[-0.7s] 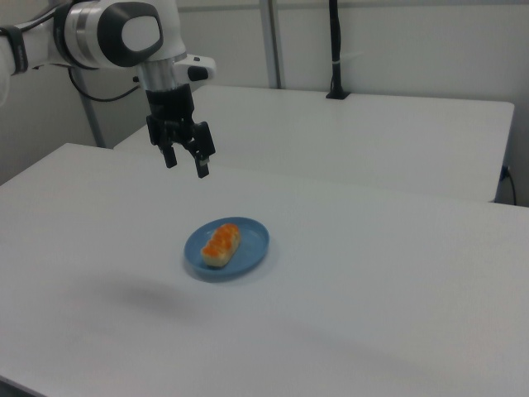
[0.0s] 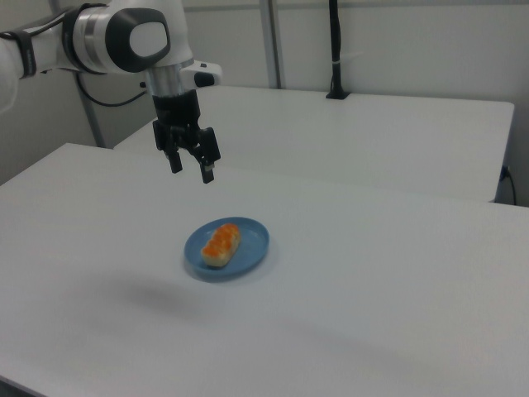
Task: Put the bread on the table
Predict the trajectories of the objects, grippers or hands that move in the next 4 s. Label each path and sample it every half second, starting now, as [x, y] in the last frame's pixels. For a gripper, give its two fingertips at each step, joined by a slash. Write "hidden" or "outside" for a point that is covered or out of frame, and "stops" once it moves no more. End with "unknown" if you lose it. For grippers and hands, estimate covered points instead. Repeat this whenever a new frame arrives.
orange-topped bread roll: [221, 246] [221, 246] [221, 246] [221, 246] [231, 258] [265, 295] [294, 328] [292, 333] [290, 337]
gripper: [209, 182]/[180, 173] [228, 201]/[199, 193] [229, 226]/[202, 218] [231, 246]/[210, 242] [229, 246]/[220, 245] [255, 258]/[243, 257] [307, 331]/[289, 329] [316, 315]/[276, 310] [223, 199]/[191, 195]

